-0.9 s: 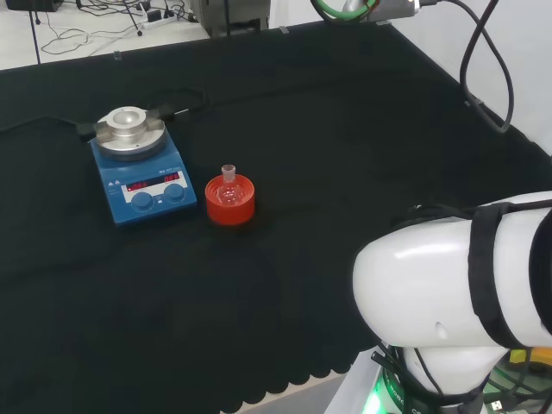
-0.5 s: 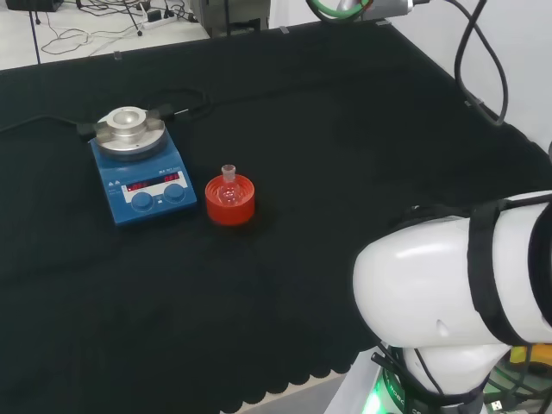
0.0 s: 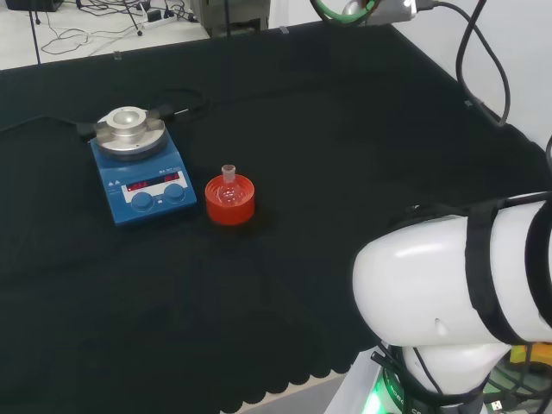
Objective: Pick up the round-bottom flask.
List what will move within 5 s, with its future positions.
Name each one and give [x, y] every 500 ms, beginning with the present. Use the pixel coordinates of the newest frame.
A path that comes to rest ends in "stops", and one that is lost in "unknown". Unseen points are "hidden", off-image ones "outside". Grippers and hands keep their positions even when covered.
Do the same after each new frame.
robot's hand: outside outside [298, 40] [293, 74] [276, 113] [258, 141] [241, 147] [230, 151] [230, 163] [230, 167] [229, 171]

